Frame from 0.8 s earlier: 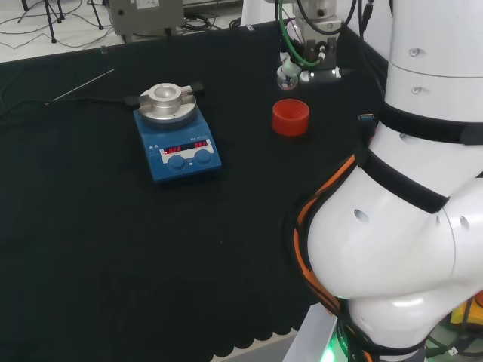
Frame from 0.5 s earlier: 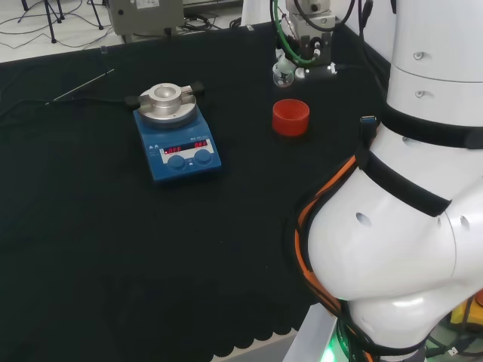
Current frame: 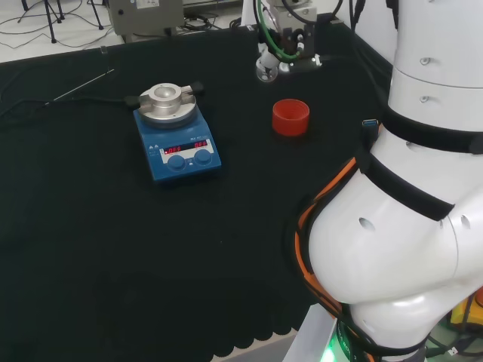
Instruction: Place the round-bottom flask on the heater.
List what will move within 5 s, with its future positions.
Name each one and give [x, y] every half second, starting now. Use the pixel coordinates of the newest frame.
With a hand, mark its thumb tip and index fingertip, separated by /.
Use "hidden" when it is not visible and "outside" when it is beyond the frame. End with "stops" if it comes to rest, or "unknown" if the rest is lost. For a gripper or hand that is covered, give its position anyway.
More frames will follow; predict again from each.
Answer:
round-bottom glass flask: [266, 69] [239, 64] [212, 60] [192, 62] [181, 67] [173, 69] [169, 72] [164, 76] [161, 79] [160, 81] [159, 83]
five-fingered robot hand: [261, 64]/[264, 53] [233, 59]/[236, 47] [207, 55]/[209, 43] [186, 58]/[189, 46] [176, 62]/[177, 50] [169, 65]/[169, 53] [164, 67]/[164, 56] [160, 71]/[159, 60] [157, 73]/[156, 63] [156, 75]/[154, 65] [155, 77]/[153, 67]

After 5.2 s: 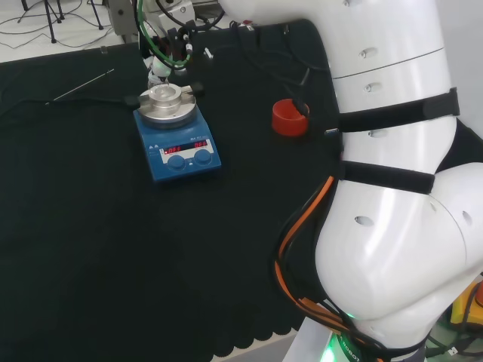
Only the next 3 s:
five-fingered robot hand: [155, 77]/[152, 68] [159, 78]/[157, 68] [161, 80]/[158, 71] [161, 79]/[159, 69] [162, 77]/[159, 60] [163, 75]/[159, 50] [164, 73]/[159, 43]

